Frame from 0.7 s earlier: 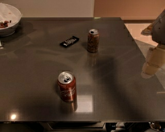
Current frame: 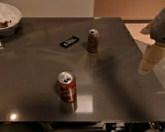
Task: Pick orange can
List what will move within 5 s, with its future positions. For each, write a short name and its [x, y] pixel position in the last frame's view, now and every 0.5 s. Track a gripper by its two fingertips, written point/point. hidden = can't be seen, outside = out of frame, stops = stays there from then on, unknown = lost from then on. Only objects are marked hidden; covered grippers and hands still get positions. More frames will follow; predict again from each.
orange La Croix can: [93, 41] [93, 41] [93, 41] [93, 41] [93, 41] [93, 41] [93, 41] [93, 41] [93, 40] [94, 37] [96, 31]
robot gripper: [142, 72]/[141, 32] [129, 63]/[132, 29] [118, 56]/[123, 26] [107, 50]/[115, 24] [99, 45]/[107, 25] [95, 44]/[102, 26] [92, 44]/[99, 27] [91, 41]/[95, 31] [90, 39]/[94, 31] [91, 37]/[95, 28] [94, 31]/[97, 22]

